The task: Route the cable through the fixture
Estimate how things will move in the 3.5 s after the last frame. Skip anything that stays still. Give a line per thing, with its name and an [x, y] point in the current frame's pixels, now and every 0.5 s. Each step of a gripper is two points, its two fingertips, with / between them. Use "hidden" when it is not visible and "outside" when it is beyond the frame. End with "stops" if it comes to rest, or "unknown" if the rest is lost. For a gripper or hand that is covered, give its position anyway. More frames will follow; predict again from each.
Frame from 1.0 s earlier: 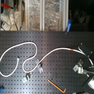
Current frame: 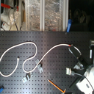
white cable with red band: [36, 57] [36, 56] [36, 56] [35, 55] [35, 55] [35, 55] stops
robot's right gripper: [81, 67]/[81, 67] [80, 66]/[81, 65] [79, 64]/[79, 63] [76, 63]/[77, 62] [76, 62]/[76, 62] [76, 62]/[77, 61] [74, 60]/[74, 60] [71, 60]/[72, 60]

